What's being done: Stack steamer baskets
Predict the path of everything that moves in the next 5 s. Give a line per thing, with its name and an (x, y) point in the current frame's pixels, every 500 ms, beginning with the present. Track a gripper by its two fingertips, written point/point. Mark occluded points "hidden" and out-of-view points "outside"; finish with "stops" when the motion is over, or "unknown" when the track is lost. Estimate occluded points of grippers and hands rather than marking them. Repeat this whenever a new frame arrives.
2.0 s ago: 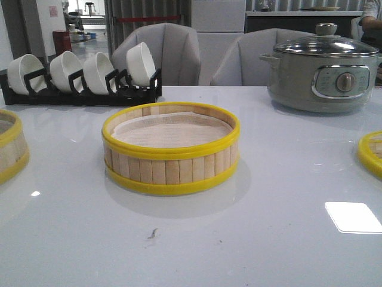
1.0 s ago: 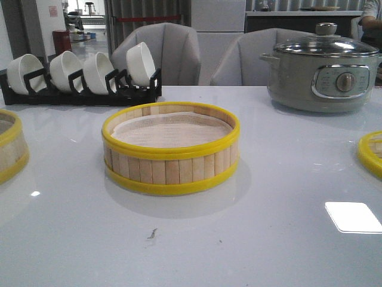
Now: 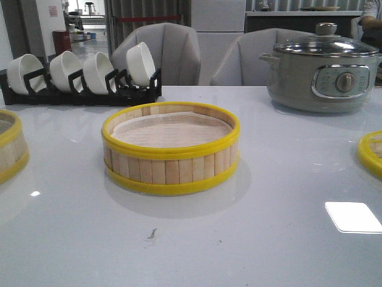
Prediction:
bamboo steamer basket with yellow rims: (11, 145) (11, 145) (11, 145) (15, 140) (42, 117) (96, 110) (151, 103) (166, 106) (161, 110) (164, 109) (168, 109)
left gripper: outside outside (1, 126)/(19, 128) (19, 136)/(31, 139) (80, 91)/(94, 93) (141, 90)/(156, 92) (202, 89)/(217, 91) (219, 93)/(234, 96) (214, 97)/(228, 99) (220, 98)/(234, 101) (226, 101)/(240, 104)

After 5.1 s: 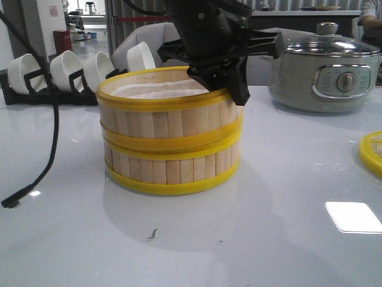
left gripper: (227, 101)/(241, 105) (227, 102)/(242, 106) (224, 98)/(252, 109) (219, 79)/(253, 87) (214, 47)/(242, 49) outside outside outside outside outside outside

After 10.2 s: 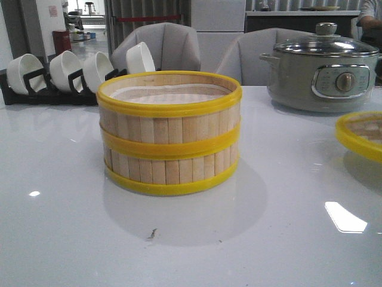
woven steamer lid with yellow rim: (365, 136) (279, 78) (194, 42) (173, 80) (170, 82) (168, 80) (169, 83) (169, 86) stops
right gripper: outside outside (191, 13)/(209, 12) (167, 53)/(185, 51) (162, 58)/(180, 55) (161, 48)/(180, 46) (165, 30)/(187, 28) (169, 11)/(195, 10) outside outside outside

